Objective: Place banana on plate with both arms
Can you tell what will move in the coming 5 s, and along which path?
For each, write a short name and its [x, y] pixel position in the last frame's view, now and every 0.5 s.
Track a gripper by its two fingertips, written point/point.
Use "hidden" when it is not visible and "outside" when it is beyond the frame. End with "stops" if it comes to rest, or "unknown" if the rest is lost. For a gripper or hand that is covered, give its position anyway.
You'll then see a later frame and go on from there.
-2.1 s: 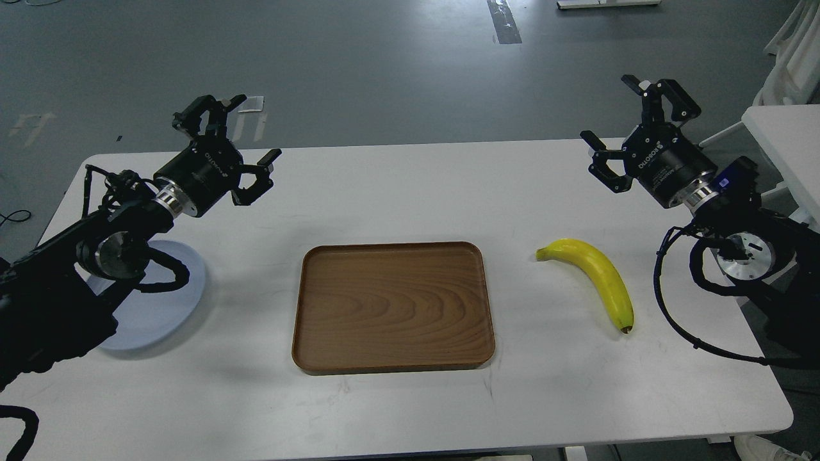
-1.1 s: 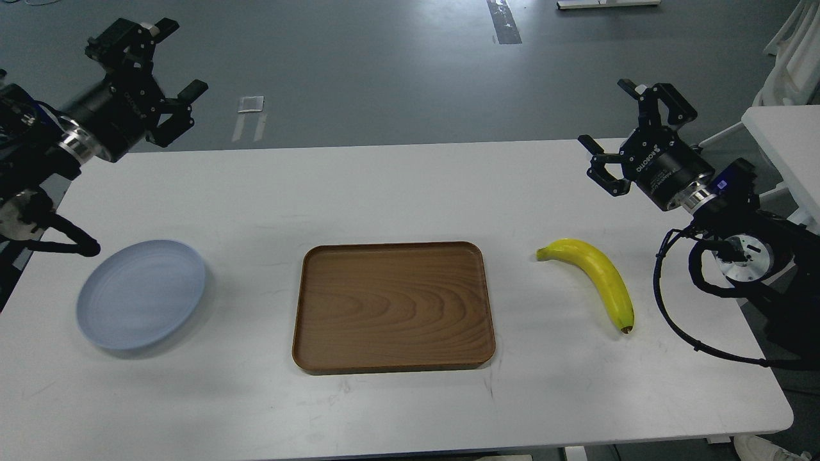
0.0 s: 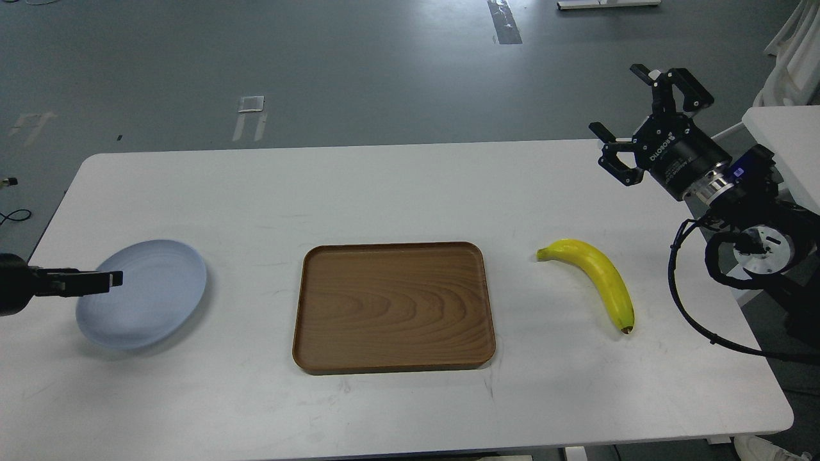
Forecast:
light blue plate: [141, 295] [141, 295] [141, 295] [137, 297] [196, 281] [269, 247] [348, 253] [395, 286] [411, 291] [414, 292] [416, 297]
robot's left gripper: [119, 276]/[73, 276] [108, 290]/[66, 297] [98, 307]/[66, 315] [81, 313]/[81, 313] [88, 285]/[88, 285] [195, 212]/[195, 212] [317, 223]/[317, 223] [365, 254]/[365, 254] [375, 255]/[375, 255] [376, 251]/[376, 251] [397, 262]/[362, 245]
robot's right gripper: [636, 67]/[596, 121] [636, 70]/[596, 124] [636, 71]/[596, 125] [636, 72]/[597, 125] [636, 71]/[597, 125] [637, 71]/[597, 124] [643, 38]/[600, 95] [639, 15]/[597, 75] [638, 16]/[597, 76] [639, 18]/[598, 78] [647, 18]/[606, 77]

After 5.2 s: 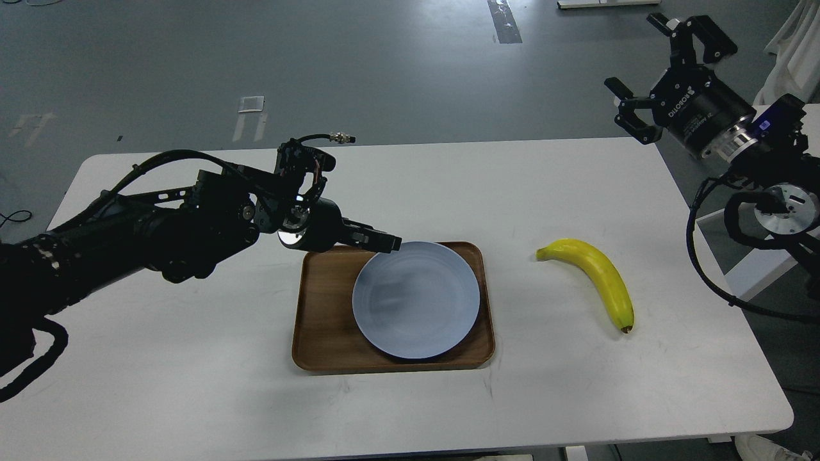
yellow banana: [596, 275] [596, 275] [596, 275] [596, 275] [595, 276] [591, 276] [552, 245] [474, 229] [427, 246] [425, 260] [423, 270]
robot's left gripper: [403, 247]/[365, 235] [280, 23]/[285, 78] [175, 11]/[208, 70] [172, 9]/[207, 68] [168, 8]/[204, 67] [161, 6]/[198, 65] [161, 6]/[197, 65] outside/[185, 59] outside/[174, 56] outside/[169, 56] outside/[163, 54]
robot's right gripper: [653, 16]/[611, 76] [646, 44]/[631, 101] [568, 191]/[605, 190] [568, 240]/[607, 224] [569, 265]/[607, 246] [577, 274]/[582, 271] [568, 237]/[568, 237] [426, 231]/[426, 231] [429, 242]/[430, 242] [424, 253]/[426, 252] [423, 265]/[431, 262]

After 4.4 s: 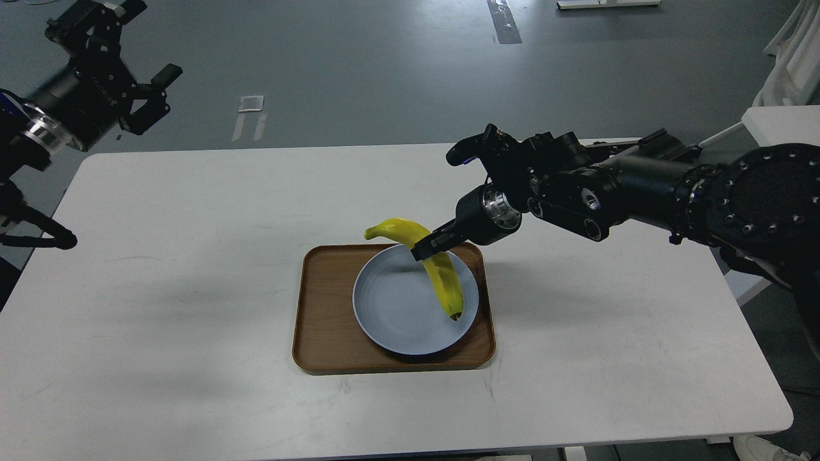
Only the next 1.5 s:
yellow banana: [425, 259] [423, 269] [421, 280] [420, 286]
robot's right gripper: [424, 252]/[426, 251] [423, 265]/[430, 261] [413, 270]/[450, 254] [364, 185]/[404, 188]

